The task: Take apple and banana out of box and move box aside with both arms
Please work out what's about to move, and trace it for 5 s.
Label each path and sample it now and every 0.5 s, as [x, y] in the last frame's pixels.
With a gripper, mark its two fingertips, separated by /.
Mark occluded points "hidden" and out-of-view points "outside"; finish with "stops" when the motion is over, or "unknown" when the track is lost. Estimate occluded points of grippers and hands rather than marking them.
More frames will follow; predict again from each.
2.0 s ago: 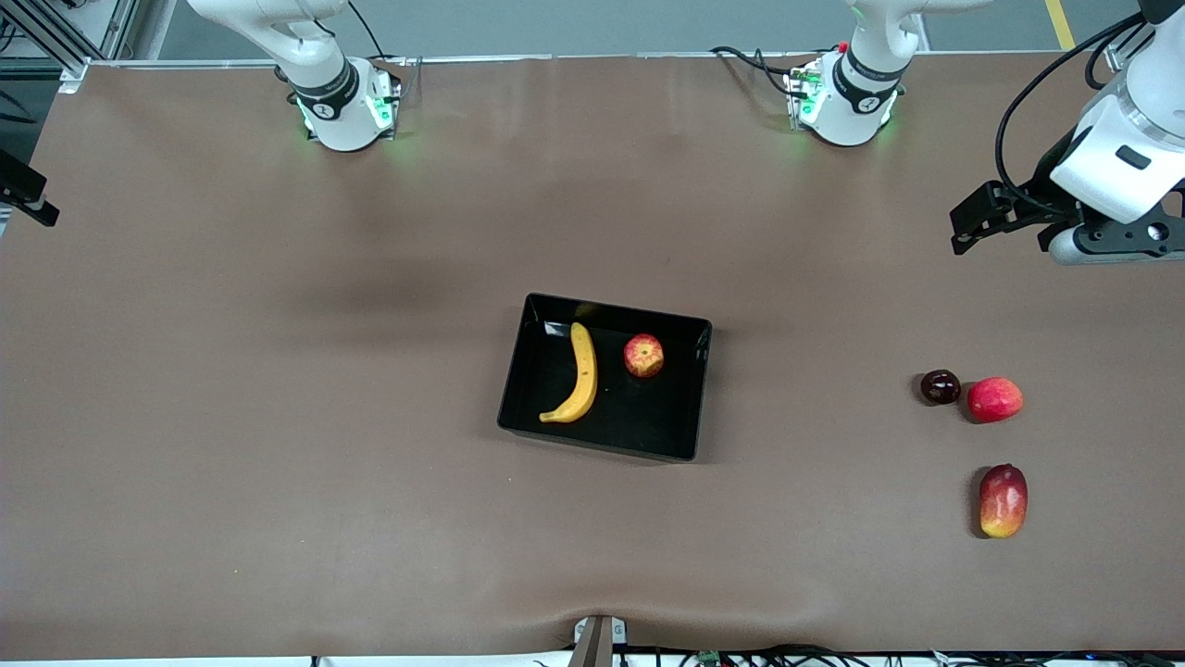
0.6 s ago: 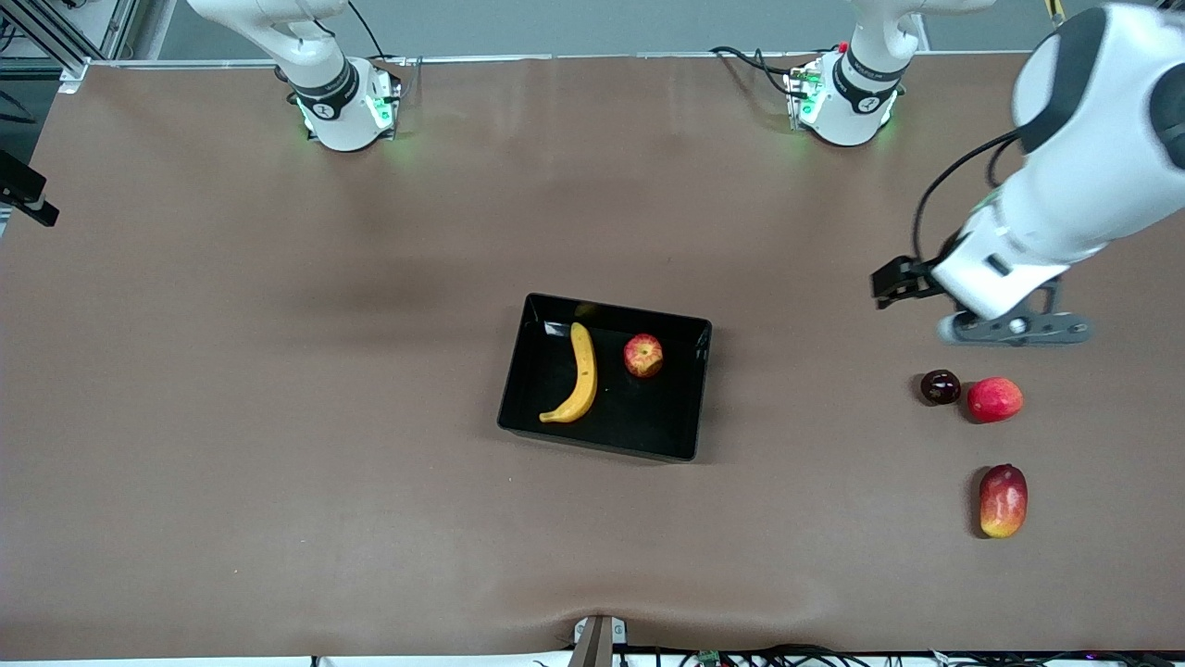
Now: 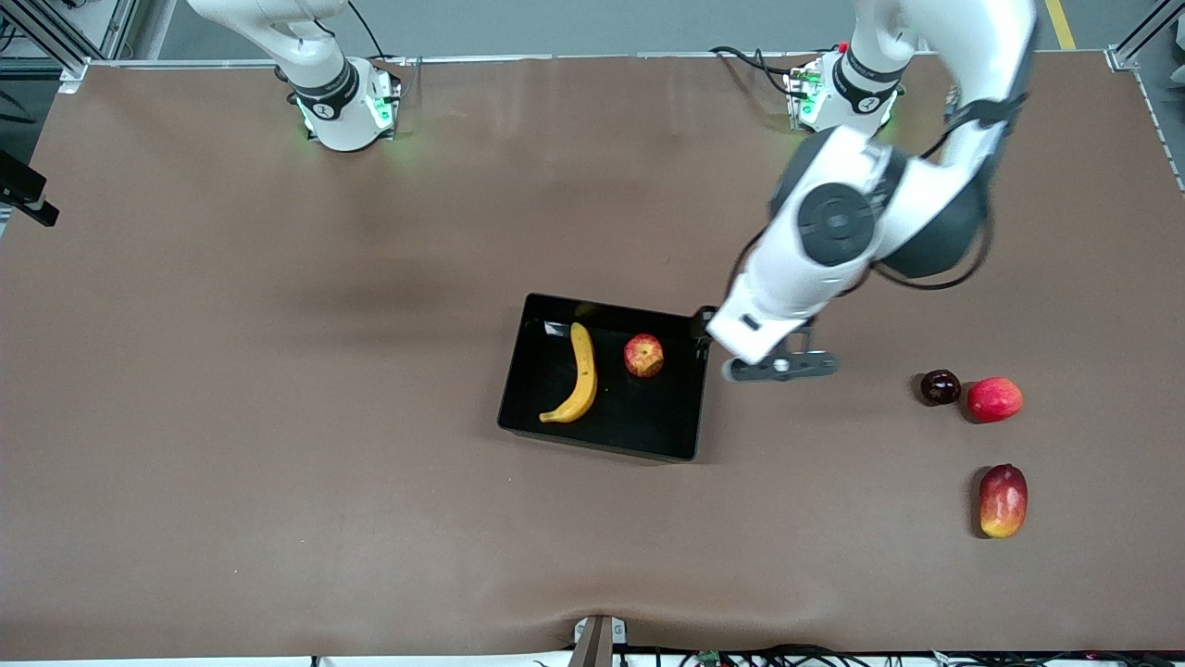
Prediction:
red-yellow apple: [643, 356] [643, 356] hidden hidden hidden [659, 391] [736, 435] [840, 461] [883, 456] [893, 442] [900, 439]
robot's left gripper: [708, 337]/[769, 333] [638, 358]/[691, 347] [628, 365]/[677, 355] [618, 363]/[666, 353] [622, 360]/[656, 354] [626, 392]/[665, 389] [720, 437]/[762, 432] [825, 459]/[867, 458] [868, 454]/[907, 456] [873, 440]/[911, 443] [883, 439]/[920, 441]

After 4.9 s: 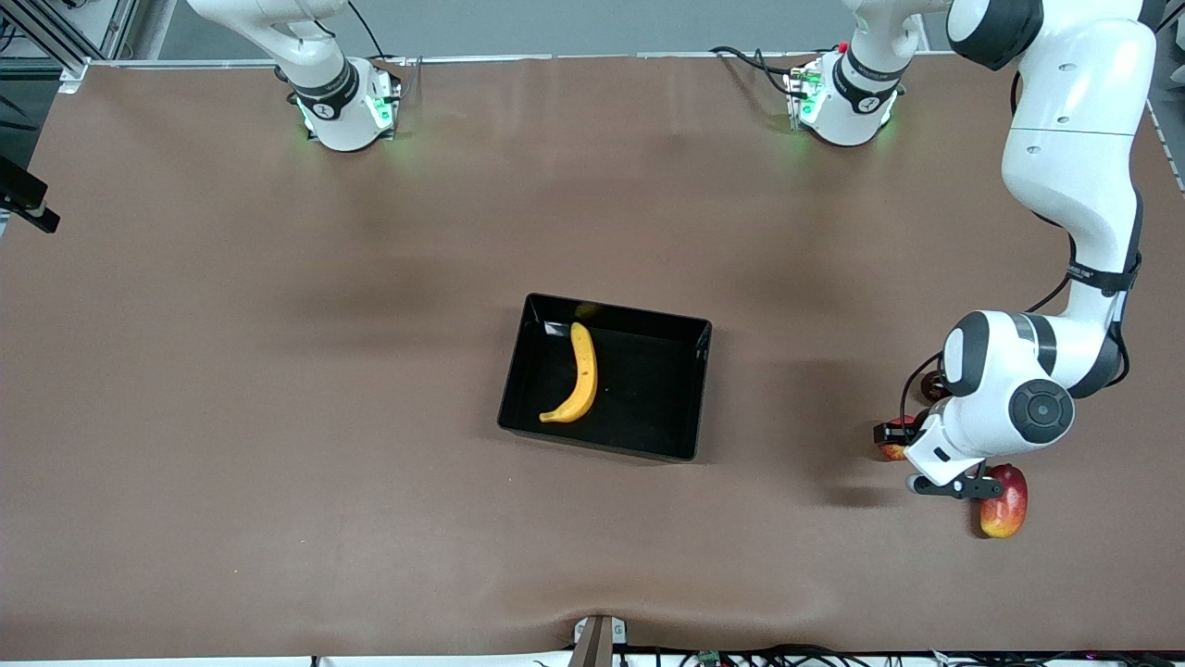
yellow banana: [578, 376] [578, 376] [578, 376] [578, 376] [578, 376] [578, 376] [578, 376] [577, 376] [569, 379] [581, 387] [682, 414]
robot's left gripper: [882, 439]/[919, 441] [884, 442]/[925, 443] [862, 444]/[917, 446] [739, 412]/[794, 412] [613, 364]/[666, 370] [561, 366]/[611, 373] [558, 369]/[605, 376] [564, 371]/[602, 377] [568, 381]/[586, 383] [572, 376]/[592, 379] [686, 412]/[710, 415]
robot's right gripper: outside/[51, 221] outside/[52, 221] outside/[52, 221] outside/[56, 221] outside/[57, 222] outside/[59, 227] outside/[74, 242] [11, 268]/[94, 266] [100, 323]/[174, 316] [190, 357]/[248, 350] [315, 359]/[368, 360]

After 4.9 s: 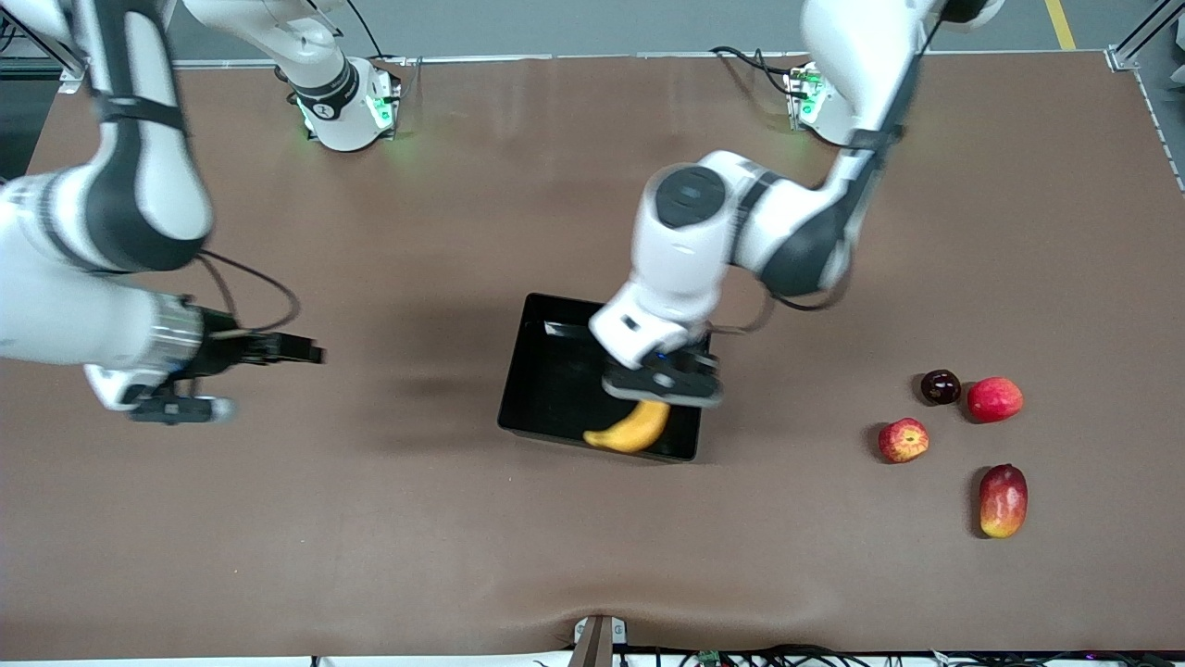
yellow banana: [637, 404] [813, 443] [937, 481] stops
black rectangular box: [605, 376] [605, 376] [605, 376] [607, 361] [589, 378] [461, 386] [331, 378] [248, 360] [254, 354] stops
robot's left gripper: [643, 395]/[666, 398] [816, 447]/[839, 454] [953, 481]/[975, 491] [943, 492]/[963, 501] [938, 488]/[965, 500] [963, 490]/[1023, 513] [990, 464]/[1060, 484] [1014, 411]/[1090, 422] [1014, 373]/[1091, 375] [1033, 336]/[1114, 336] [1043, 287]/[1129, 287]
robot's right gripper: [271, 356]/[323, 354] [432, 370]/[485, 373] [489, 369]/[527, 370] [514, 369]/[517, 369] [498, 378]/[501, 378] [368, 388]/[372, 388] [213, 385]/[217, 385] [146, 367]/[149, 367] [165, 358]/[172, 358] [119, 371]/[159, 367] [21, 408]/[82, 401]

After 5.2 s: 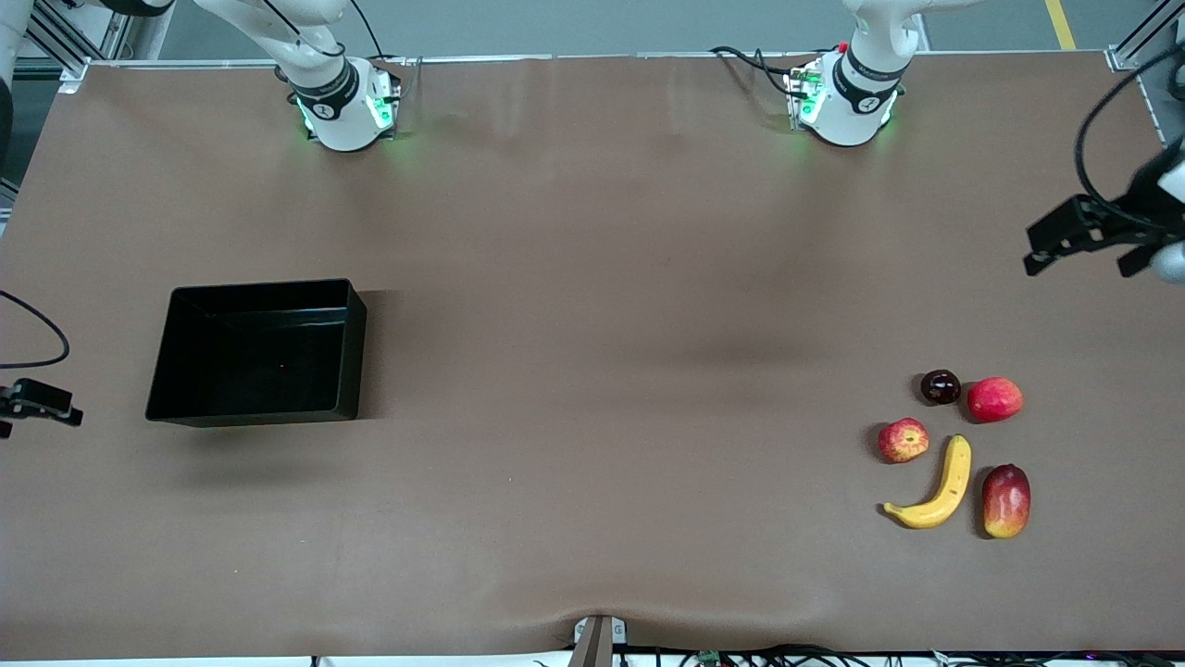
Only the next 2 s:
robot's left gripper: [1031, 272]/[1117, 273] [1004, 228]/[1089, 227] [1003, 209]/[1087, 207] [999, 201]/[1083, 199] [991, 200]/[1073, 200]
robot's right gripper: [5, 427]/[72, 416] [32, 404]/[105, 383] [8, 291]/[86, 278] outside/[47, 186] outside/[65, 180]

